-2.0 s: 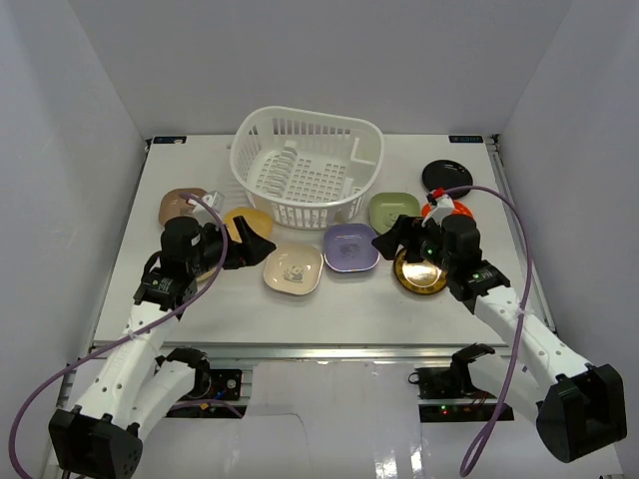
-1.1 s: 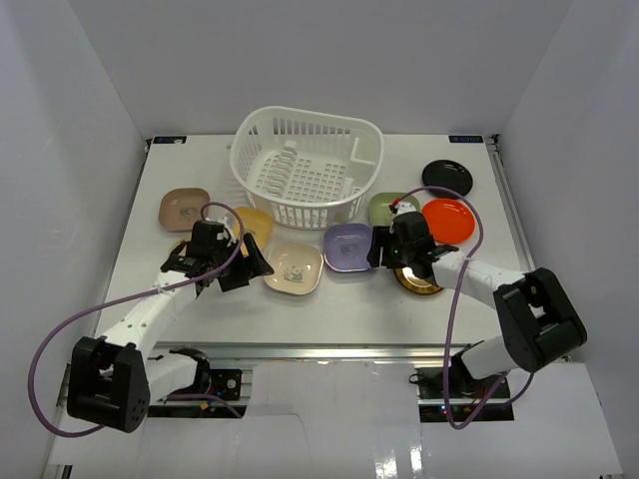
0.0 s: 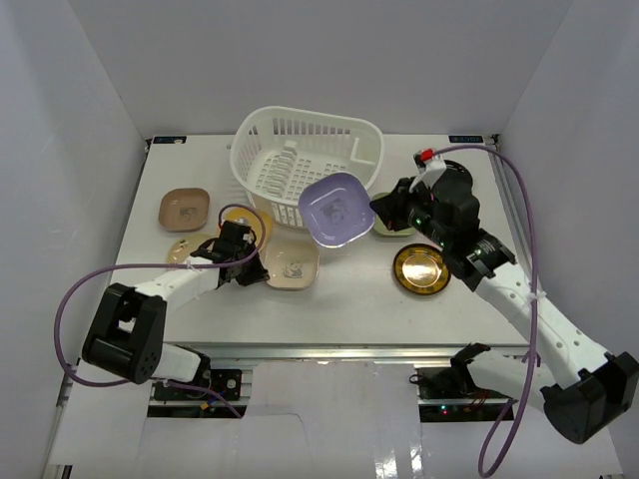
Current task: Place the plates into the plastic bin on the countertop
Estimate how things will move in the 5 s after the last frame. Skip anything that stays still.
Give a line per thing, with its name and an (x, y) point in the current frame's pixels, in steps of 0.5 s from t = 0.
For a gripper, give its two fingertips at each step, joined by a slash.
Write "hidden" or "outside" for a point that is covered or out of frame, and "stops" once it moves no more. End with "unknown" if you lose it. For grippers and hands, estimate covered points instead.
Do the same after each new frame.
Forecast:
purple square plate: (336, 210) (306, 161) (313, 186) (312, 188) (310, 187) hidden hidden hidden hidden hidden hidden
cream square plate: (292, 264) (290, 255) (296, 170) (312, 170) (307, 184) (309, 188) (309, 188) (312, 185) (319, 180) hidden hidden
green square plate: (394, 214) (394, 214) (394, 214) (394, 214) (394, 214) (393, 211) (399, 195) (390, 159) (330, 147) (319, 177) (319, 178)
yellow square plate: (247, 230) (247, 230) (245, 231) (245, 232) (245, 232) (245, 232) (245, 231) (250, 231) (257, 228) (254, 186) (285, 157)
white plastic bin: (307, 167) (307, 167) (307, 167) (307, 167) (307, 167) (307, 167) (307, 167) (311, 164) (319, 158) stops
robot's left gripper: (267, 276)/(267, 276) (263, 269)/(263, 269) (266, 178)/(266, 178) (285, 168)/(290, 166) (257, 157)/(285, 149) (228, 262)/(251, 252) (230, 265)/(252, 250) (233, 260)/(248, 248) (238, 257)/(238, 257) (227, 214)/(227, 214) (280, 148)/(280, 148)
robot's right gripper: (371, 202)/(371, 202) (330, 147)/(330, 147) (321, 141)/(343, 137) (420, 186)/(433, 189) (417, 207)/(428, 209) (411, 202)/(422, 203) (421, 197)/(421, 197) (432, 149)/(432, 149) (345, 130)/(345, 130) (326, 157)/(345, 154) (440, 130)/(456, 136)

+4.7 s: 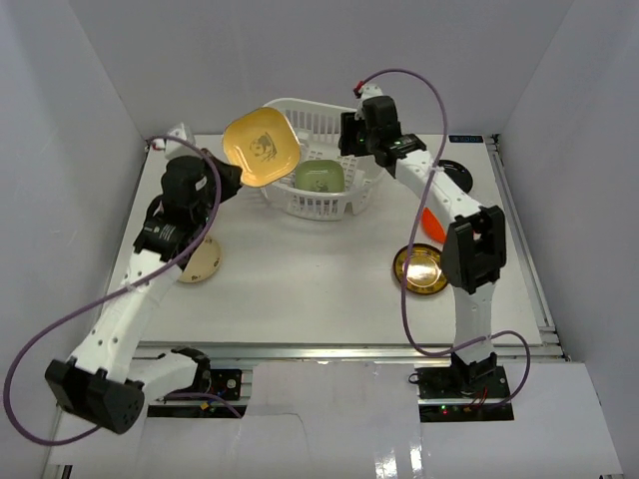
yellow square plate: (261, 147) (299, 163) (322, 174) (319, 177) (319, 177) (319, 177) (319, 177) (318, 177) (318, 177) (318, 177) hidden
black round plate: (446, 179) (446, 179) (446, 179) (444, 178) (439, 164) (408, 131) (347, 123) (325, 162) (322, 178) stops
brown square plate: hidden hidden (184, 209) (184, 209) (184, 209) (185, 207) (185, 201) (212, 138) (279, 128) (323, 162) (315, 164)
robot's left gripper: (240, 168)/(240, 168) (298, 161)/(298, 161) (287, 149)/(313, 142) (171, 197)/(189, 177) (163, 231)/(174, 206) (163, 228)/(173, 206) (170, 219)/(170, 219) (174, 141)/(174, 141) (276, 129)/(276, 129) (286, 153)/(311, 142) (183, 160)/(215, 142)
robot's right gripper: (341, 143)/(358, 142) (457, 164)/(471, 172) (464, 176)/(481, 190) (464, 189)/(471, 198) (455, 191)/(455, 191) (461, 132)/(461, 132) (368, 122)/(368, 122) (331, 149)/(349, 151) (421, 144)/(437, 150) (466, 232)/(480, 248) (457, 241)/(461, 248)

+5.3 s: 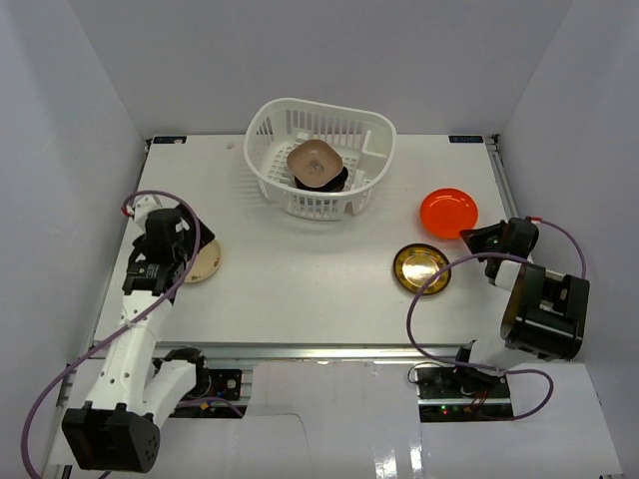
orange round plate: (448, 214) (390, 117) (332, 126) (322, 156) (319, 163) (319, 163) (319, 163) (317, 161) (316, 161) (316, 161) hidden
cream round floral plate: (194, 257) (194, 257) (195, 257) (201, 253) (191, 205) (201, 139) (298, 125) (318, 163) stops
gold round plate with dark rim: (421, 268) (421, 268) (421, 268) (421, 268) (421, 268) (421, 268) (421, 268) (420, 259) (399, 173) (321, 132) (320, 170)
robot's left gripper: (174, 249)/(202, 228) (172, 296)/(188, 268) (184, 290)/(194, 265) (190, 274)/(190, 274) (179, 247)/(179, 247) (172, 162)/(172, 162) (274, 140)/(274, 140) (286, 168)/(301, 157) (271, 108)/(296, 95) (231, 220)/(260, 218) (228, 232)/(257, 230)
robot's right gripper: (464, 231)/(464, 231) (447, 114)/(447, 114) (354, 134)/(354, 134) (338, 143)/(357, 149) (423, 203)/(441, 212) (449, 257)/(467, 271) (442, 275)/(449, 282) (441, 271)/(441, 271) (443, 190)/(443, 190) (348, 129)/(348, 129) (329, 137)/(356, 142)

